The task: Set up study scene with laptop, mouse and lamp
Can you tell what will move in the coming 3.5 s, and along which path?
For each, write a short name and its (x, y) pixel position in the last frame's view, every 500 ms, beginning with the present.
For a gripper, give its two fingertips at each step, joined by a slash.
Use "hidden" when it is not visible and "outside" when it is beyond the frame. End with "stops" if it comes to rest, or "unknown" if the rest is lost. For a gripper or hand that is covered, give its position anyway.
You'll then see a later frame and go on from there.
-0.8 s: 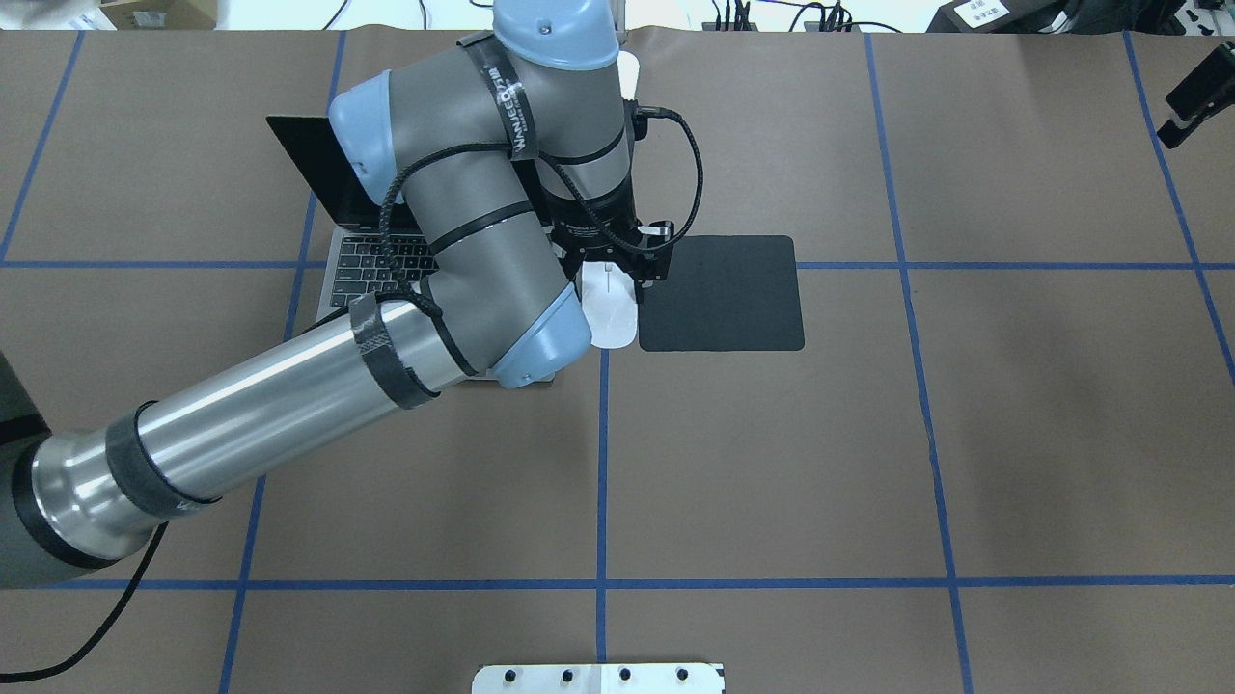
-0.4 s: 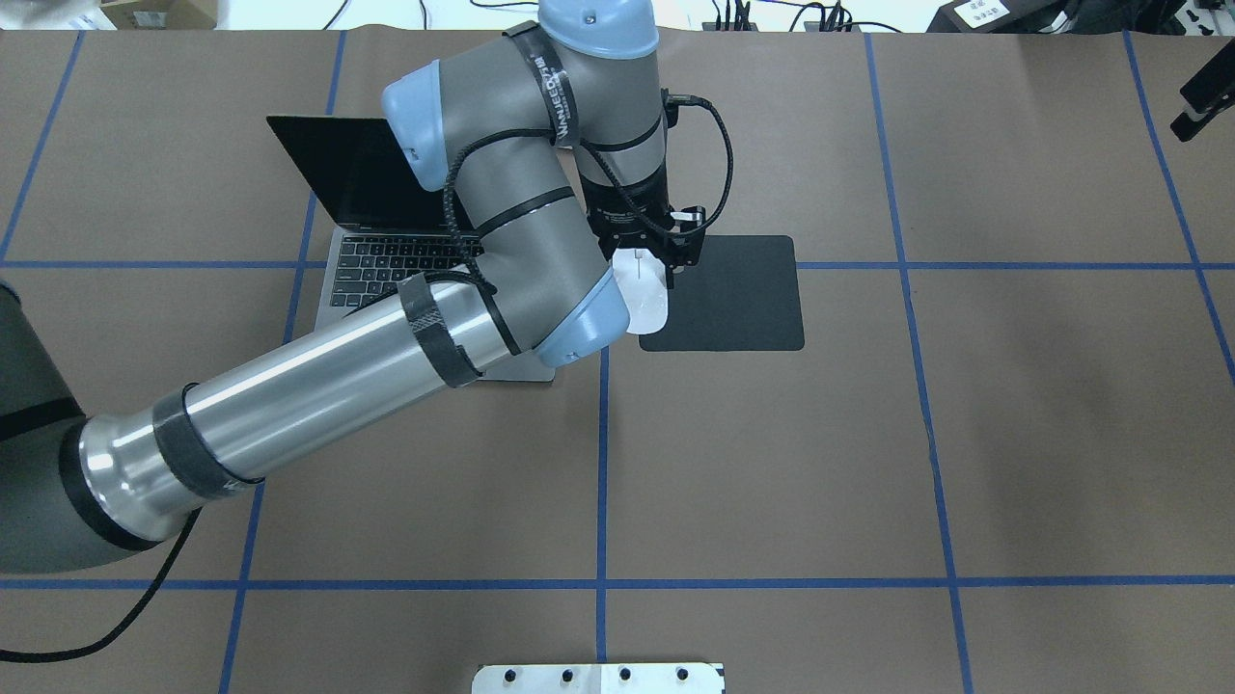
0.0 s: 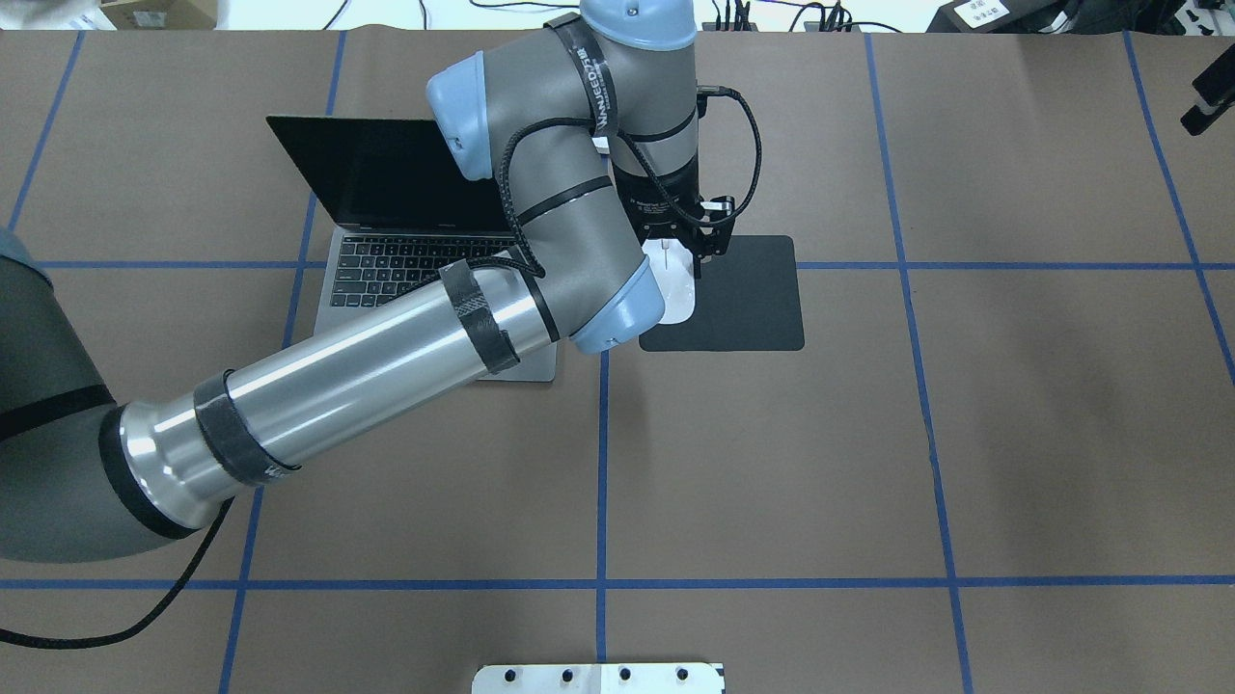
white computer mouse: (668, 281) (691, 303) stops
robot's left gripper: (650, 277)/(704, 276) (660, 283)/(714, 283) (635, 271)/(709, 276) (459, 241)/(536, 257) (246, 182)/(317, 205) outside/(53, 167) outside outside
robot's right gripper: (1194, 127)/outside (1197, 126)/outside (1197, 109)/outside (1191, 78)/outside (1221, 116)/outside outside outside outside

